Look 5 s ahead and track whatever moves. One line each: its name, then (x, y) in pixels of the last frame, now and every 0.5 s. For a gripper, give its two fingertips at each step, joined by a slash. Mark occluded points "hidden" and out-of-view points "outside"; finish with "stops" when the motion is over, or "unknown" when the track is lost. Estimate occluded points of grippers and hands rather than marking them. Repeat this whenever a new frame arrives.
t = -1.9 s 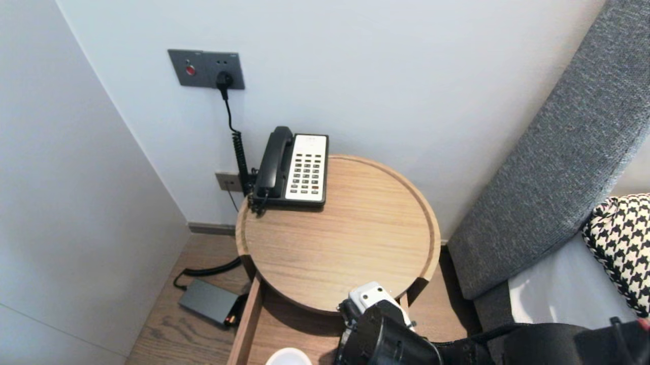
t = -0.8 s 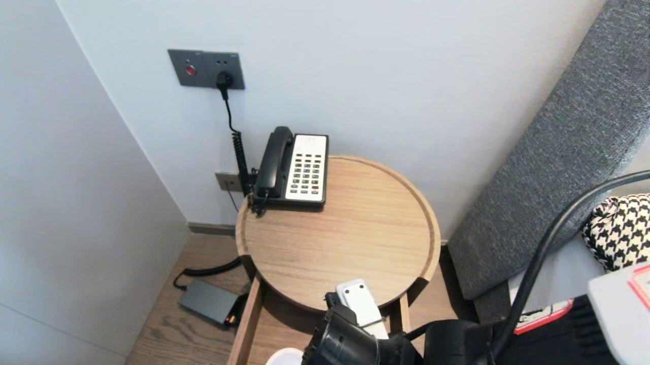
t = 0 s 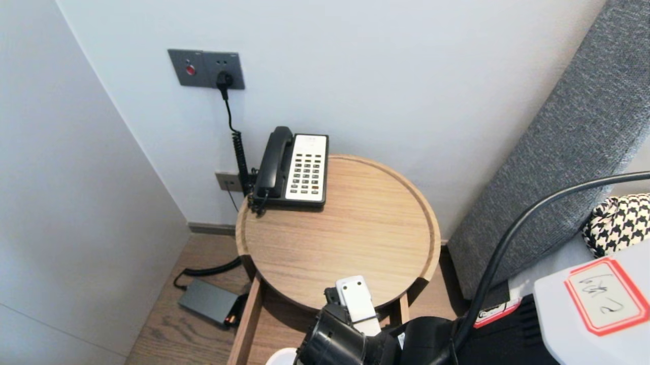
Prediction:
robot's right gripper: (333, 343)/(389, 325) (335, 344)/(392, 327) (331, 344)/(391, 328) (332, 348)/(391, 334) (327, 345)/(384, 332) (326, 338)/(383, 327) (329, 336)/(385, 326) (331, 329)/(386, 321) (331, 332)/(385, 323) (340, 331)/(374, 325) (345, 330)/(372, 326)

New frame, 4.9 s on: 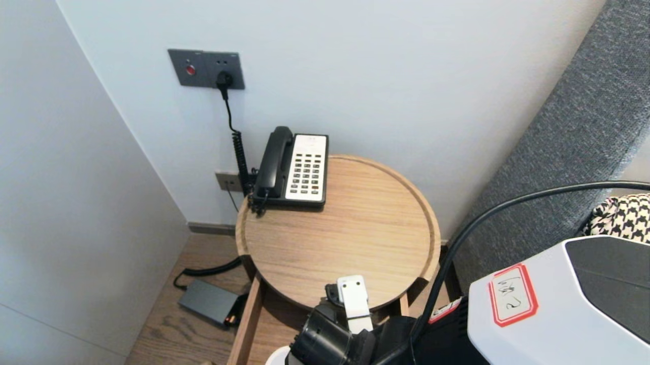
robot's right gripper: (345, 330)/(372, 326) (342, 328)/(369, 323) (323, 337)/(350, 327) (310, 343)/(335, 326) (310, 347)/(333, 327) (308, 344)/(329, 321) (305, 344)/(324, 318) (305, 339)/(323, 312) (299, 339)/(318, 312) (301, 340)/(321, 312) (304, 348)/(323, 319)

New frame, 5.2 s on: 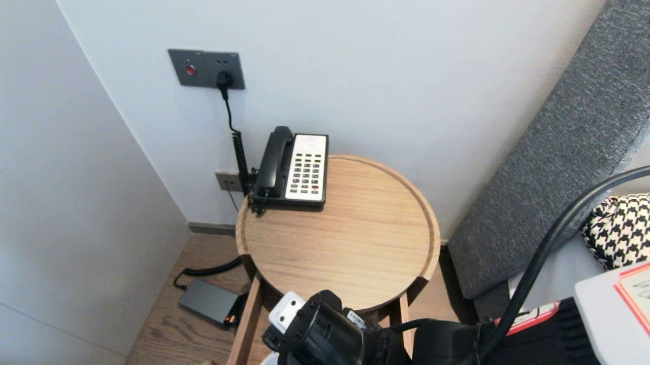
black remote control: hidden hidden hidden (345, 361) (352, 361) (369, 362) (398, 360) (415, 303) (423, 235) (408, 221) (396, 209)
robot's right gripper: (309, 355)/(328, 325) (313, 363)/(332, 333) outside/(342, 337) outside/(353, 341) outside/(366, 341) outside/(381, 342) outside/(408, 342) (405, 317)/(427, 290) (390, 213)/(417, 201) (380, 189)/(407, 184) (373, 199)/(399, 195)

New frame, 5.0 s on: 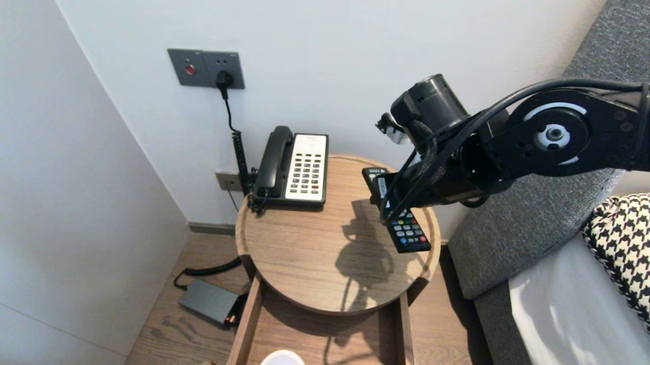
black remote control: (396, 209) (389, 210) (379, 203) (377, 203) (375, 209) (374, 218) (374, 224) (372, 227) (371, 231) stops
robot's right gripper: (373, 199)/(399, 195) (369, 201)/(395, 197) (359, 193)/(385, 189) (357, 196)/(383, 193) (352, 196)/(377, 194) (353, 202)/(378, 200) (357, 214)/(382, 211) (356, 219)/(381, 215) (354, 221)/(378, 217) (355, 223)/(379, 219) (354, 226)/(378, 222)

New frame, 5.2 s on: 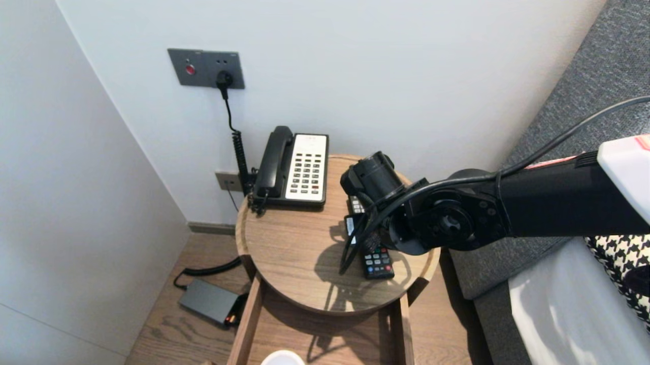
robot's right gripper: (354, 228)/(379, 223) (355, 228)/(379, 223) (349, 229)/(385, 222) (348, 214)/(394, 206) (397, 222)/(408, 219) (411, 329)/(413, 327) outside outside outside outside/(321, 349) outside/(315, 357)

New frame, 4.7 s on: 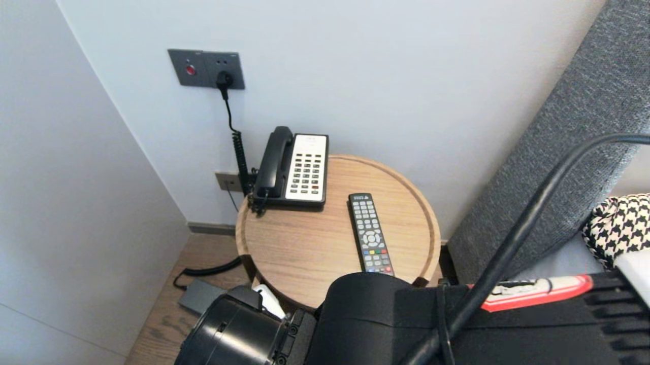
robot's right gripper: outside/(317, 353) outside/(316, 359) outside/(311, 339) outside/(308, 337) outside/(307, 336) outside/(307, 332) outside/(310, 332) outside/(311, 334) outside/(316, 341) outside/(323, 346) outside/(330, 343)

